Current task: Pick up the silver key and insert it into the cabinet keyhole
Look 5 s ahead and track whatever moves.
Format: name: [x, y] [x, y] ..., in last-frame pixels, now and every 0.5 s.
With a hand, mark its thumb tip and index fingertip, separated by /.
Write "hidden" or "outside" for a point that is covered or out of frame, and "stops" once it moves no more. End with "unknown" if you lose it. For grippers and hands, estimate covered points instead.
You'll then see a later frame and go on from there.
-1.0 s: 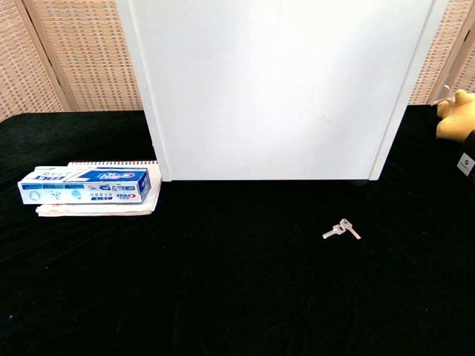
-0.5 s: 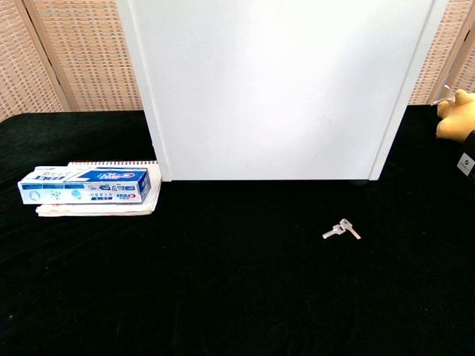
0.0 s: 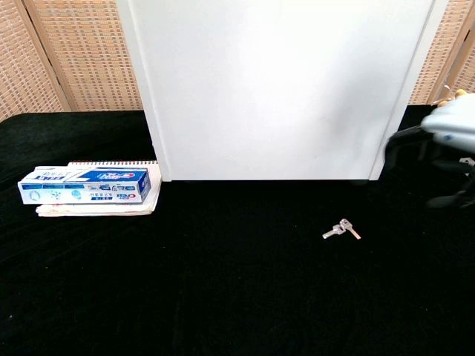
silver keys on a ring: [341, 229] [341, 229] [341, 229] [341, 229] [341, 229] [341, 229] [342, 230] [340, 230] [337, 218] [330, 172] [310, 83]
right robot hand: [429, 204]/[390, 168] [356, 212]/[336, 195] [343, 223]/[331, 213] [342, 225]/[336, 219] [343, 227]/[337, 223] [345, 229]/[339, 224] [344, 227]/[341, 223] [341, 224]/[338, 221] [341, 210]/[337, 207] [335, 161]/[330, 157] [314, 62]/[308, 59]

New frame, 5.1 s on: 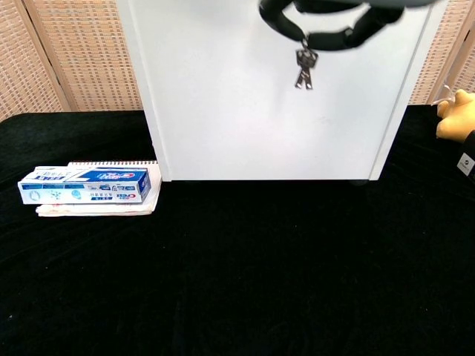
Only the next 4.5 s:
silver keys on a ring: [306, 64] [277, 10] [277, 3] [274, 3] [278, 4] [286, 3] [290, 5] [293, 12] [281, 14] [285, 15]
robot's right hand: [334, 13] outside outside outside outside outside outside outside outside outside

